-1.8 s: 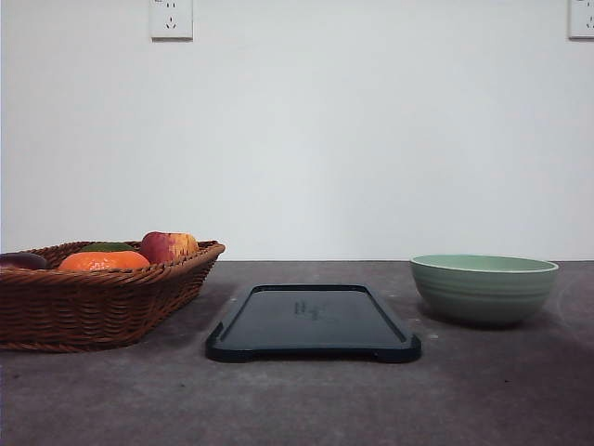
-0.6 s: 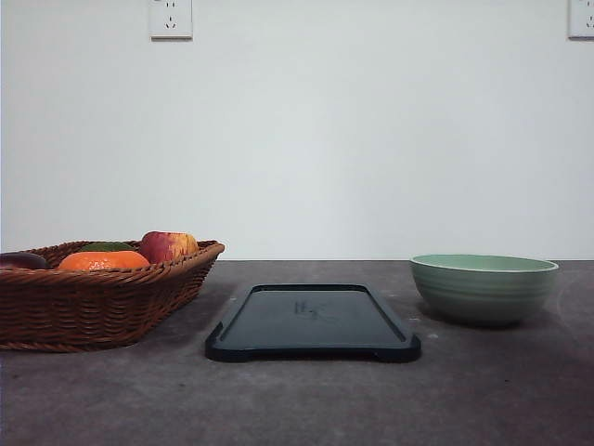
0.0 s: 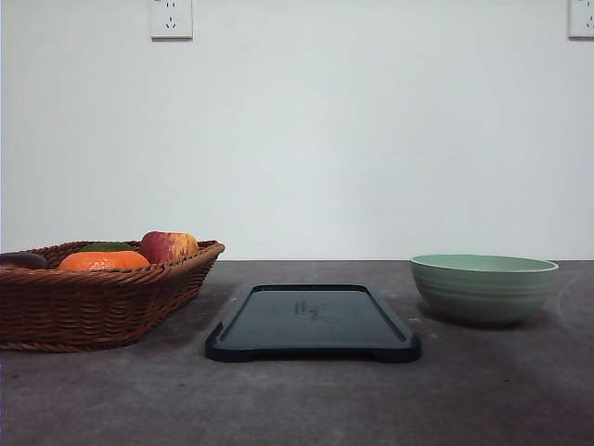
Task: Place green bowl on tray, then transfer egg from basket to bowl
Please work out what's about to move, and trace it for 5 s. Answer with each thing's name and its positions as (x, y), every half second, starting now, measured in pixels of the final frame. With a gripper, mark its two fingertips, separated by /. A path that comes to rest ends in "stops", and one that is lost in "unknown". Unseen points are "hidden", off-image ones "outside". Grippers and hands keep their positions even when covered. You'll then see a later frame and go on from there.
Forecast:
green bowl: (484, 289) (484, 289) (484, 289) (484, 289) (484, 289) (484, 289) (484, 289) (485, 288) (495, 288) (411, 241) (333, 241)
robot's left gripper: outside outside outside/(18, 67) stops
robot's right gripper: outside outside (581, 111)/outside (580, 111)/outside (555, 129)/(592, 137) (531, 227)/(565, 232) (531, 270)/(555, 274) (542, 280)/(543, 280) (552, 272)/(553, 272) (483, 214)/(483, 214) (369, 227)/(369, 227)

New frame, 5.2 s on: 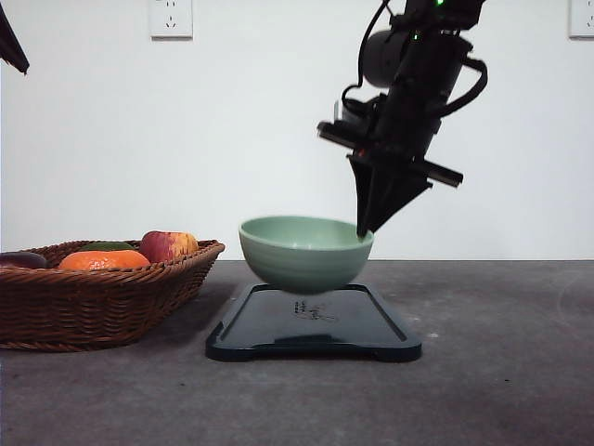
green bowl: (305, 254) (303, 283) stops
robot's left gripper: outside/(20, 69) outside/(20, 70) outside/(18, 72) outside/(18, 72) outside/(16, 75) outside/(14, 79) (35, 141)/(72, 130) (83, 221)/(118, 214) (104, 259)/(138, 254) (102, 286)/(136, 282) (103, 285)/(137, 281)
robot's right gripper: (355, 239)/(355, 239) (342, 267)/(363, 273) (359, 184)/(379, 189) (426, 141)/(447, 146) (511, 156)/(534, 159) (508, 152)/(532, 154) (506, 149)/(530, 152) (506, 149)/(530, 152) (506, 149)/(530, 152) (506, 149)/(530, 152) (500, 141)/(523, 144)

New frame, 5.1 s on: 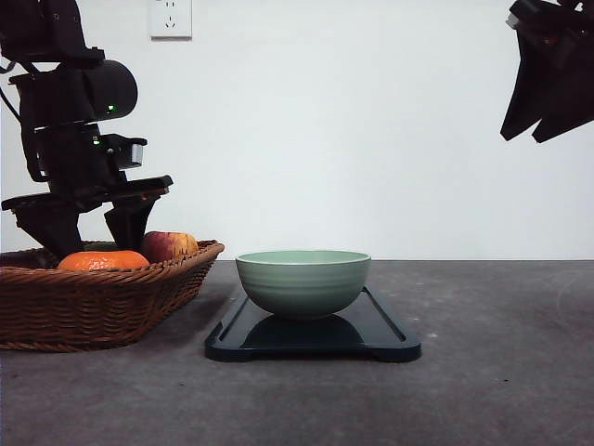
brown egg: hidden hidden hidden hidden hidden hidden (170, 162) (246, 202) (306, 242) (304, 273) hidden
robot's left gripper: (103, 285)/(137, 281) (104, 285)/(138, 281) (104, 296)/(135, 292) (107, 296)/(129, 294) (108, 296)/(127, 294) (109, 228)/(128, 225) (214, 132)/(230, 122) (302, 154)/(320, 147) (316, 258)/(335, 255) (317, 283)/(336, 282) (309, 296)/(341, 294)

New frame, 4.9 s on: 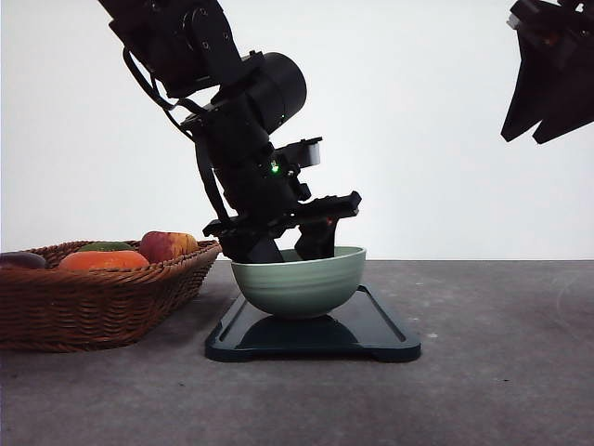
robot's left gripper: (310, 295)/(342, 293) (315, 249)/(347, 244) (285, 143)/(318, 132) (218, 104)/(249, 90) (95, 140)/(130, 126) (77, 145)/(78, 144) (80, 142)/(81, 141) outside outside outside outside
robot's right gripper: (499, 140)/(522, 143) (499, 140)/(522, 143) (509, 152)/(532, 155) (514, 159)/(537, 162) (514, 159)/(537, 162) (521, 156)/(523, 156) (519, 153)/(520, 153) stops

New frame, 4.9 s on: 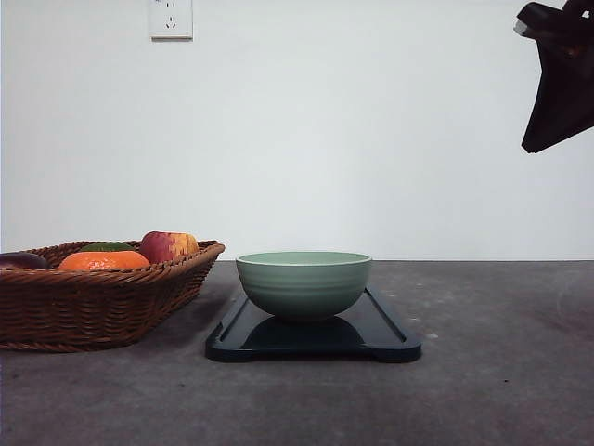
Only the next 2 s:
robot's right gripper: (518, 152)/(520, 152) (534, 134)/(536, 134) outside outside outside

